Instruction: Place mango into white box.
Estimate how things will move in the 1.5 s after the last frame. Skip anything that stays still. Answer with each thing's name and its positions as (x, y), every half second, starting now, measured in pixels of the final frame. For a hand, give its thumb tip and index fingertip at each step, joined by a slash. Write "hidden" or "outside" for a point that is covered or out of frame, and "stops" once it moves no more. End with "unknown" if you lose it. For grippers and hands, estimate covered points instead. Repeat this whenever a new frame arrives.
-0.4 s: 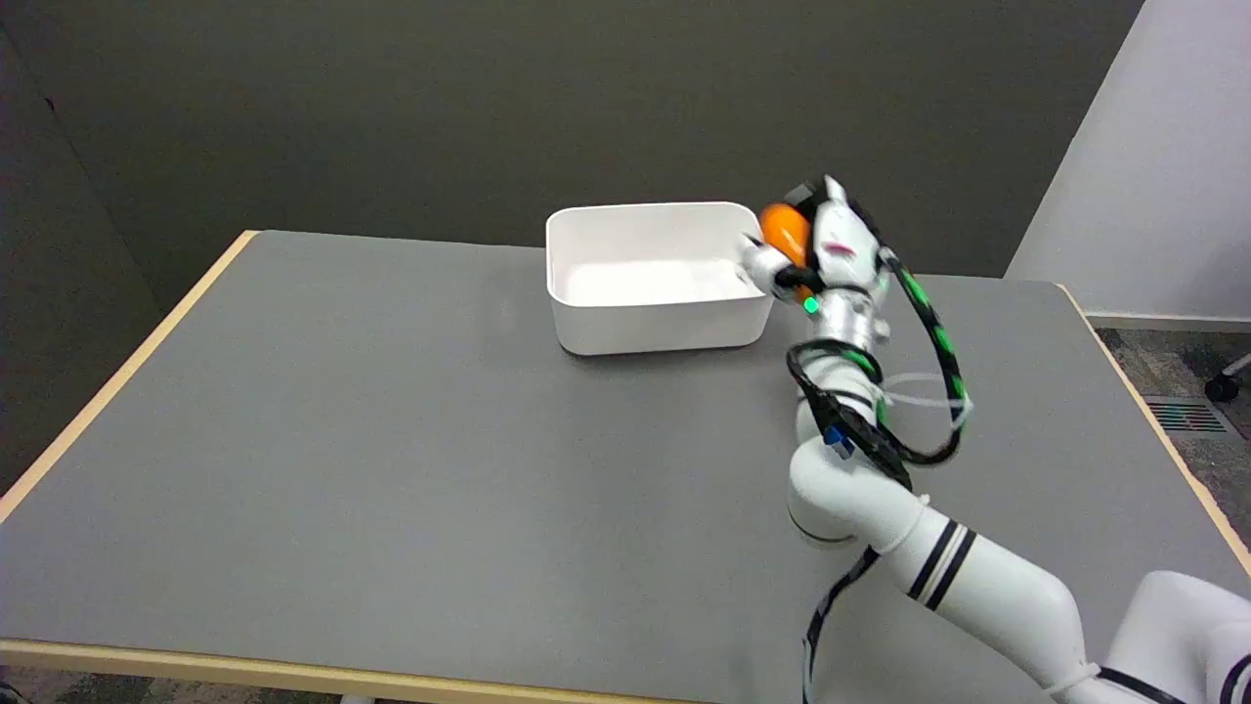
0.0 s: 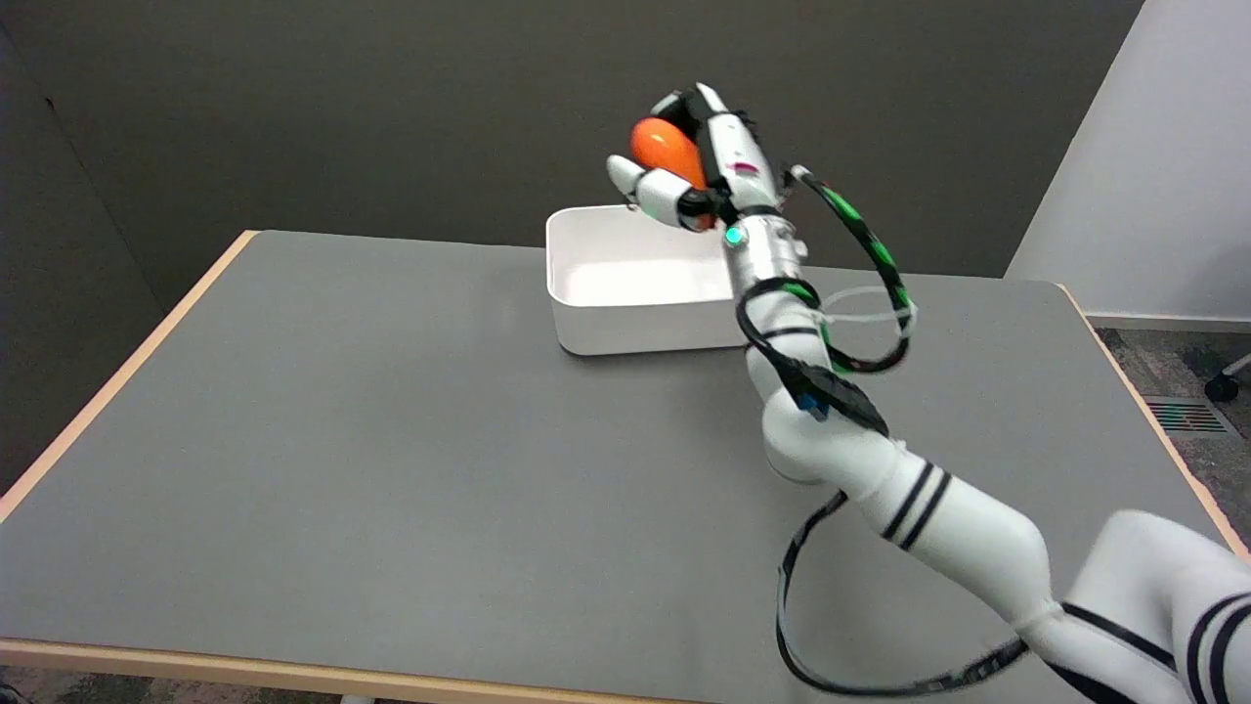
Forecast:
orange mango: (670, 166) (649, 176) (665, 192) (620, 249)
white five-fingered robot hand: (612, 162)/(653, 113) (600, 180)/(631, 135) (622, 196)/(651, 154) (599, 197)/(659, 142)

